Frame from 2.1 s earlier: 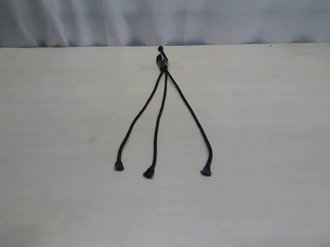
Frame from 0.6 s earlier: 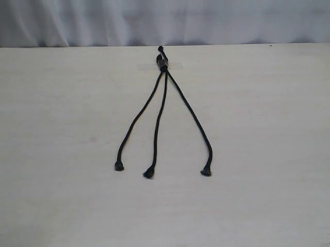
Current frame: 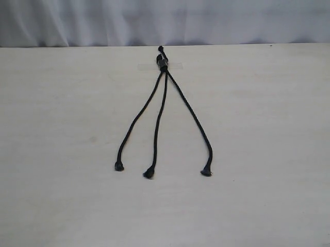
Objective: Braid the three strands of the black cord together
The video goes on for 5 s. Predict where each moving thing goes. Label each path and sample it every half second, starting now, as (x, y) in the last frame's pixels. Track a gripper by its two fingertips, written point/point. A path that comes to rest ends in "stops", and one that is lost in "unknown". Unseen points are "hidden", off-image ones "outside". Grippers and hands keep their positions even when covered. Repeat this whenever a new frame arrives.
black three-strand cord: (163, 116) (163, 116) (163, 116) (163, 116) (161, 116) (157, 114) (155, 113) (158, 115) (160, 115) (163, 115) (168, 114)
robot's left gripper: outside outside (87, 142)/(87, 142) (148, 152)/(162, 161) (147, 159)/(162, 167) (135, 119)/(135, 119) (105, 143)/(105, 143) (126, 146)/(142, 148) (47, 81)/(69, 78) (35, 77)/(58, 74) (38, 82)/(61, 80)
robot's right gripper: outside (311, 86)/(313, 86) (276, 129)/(278, 130) (272, 141)/(274, 141) (272, 141)/(274, 141) (265, 141)/(267, 141) (184, 128)/(186, 128) (175, 117)/(178, 117) (141, 149)/(163, 142) (137, 165)/(153, 158) (207, 129)/(209, 128)

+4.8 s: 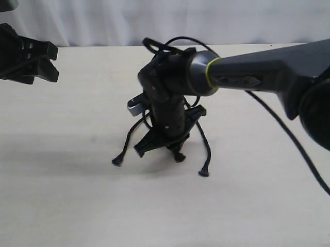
black three-strand cord: (166, 114) (172, 114) (174, 114) (173, 114) (171, 114) (167, 114) (164, 114) (171, 115) (177, 116) stops
robot's left gripper: (35, 80)/(58, 79) (99, 107)/(120, 111) (160, 138)/(185, 148) (197, 159)/(220, 174) (195, 151)/(195, 151) (135, 122)/(136, 123) (123, 145)/(123, 146) (177, 165)/(177, 166) (148, 140)/(168, 143) (109, 91)/(130, 93) (105, 97)/(127, 99)
robot's right gripper: (173, 151)/(175, 150) (221, 151)/(224, 150) (245, 107)/(265, 110) (264, 109)/(285, 113) (256, 103)/(276, 108) (250, 100)/(269, 105) (245, 99)/(264, 105) (241, 91)/(259, 97) (224, 98)/(243, 103) (185, 154)/(205, 148) (175, 174)/(195, 167)

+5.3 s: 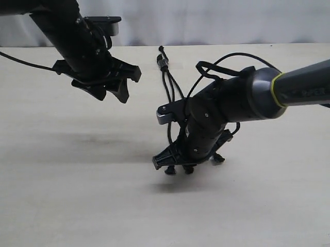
robot's left gripper: (104, 97)/(126, 100) (98, 113)/(120, 117) (98, 121)/(119, 125) (105, 128)/(126, 129) (91, 129)/(111, 132) (10, 104)/(10, 104) outside outside outside outside outside
robot's right gripper: (183, 167)/(185, 166) (197, 131)/(198, 130) (214, 132)/(216, 131) (192, 171)/(194, 170) (200, 156)/(221, 154) (289, 144)/(291, 143) (323, 125)/(325, 125) outside outside outside outside

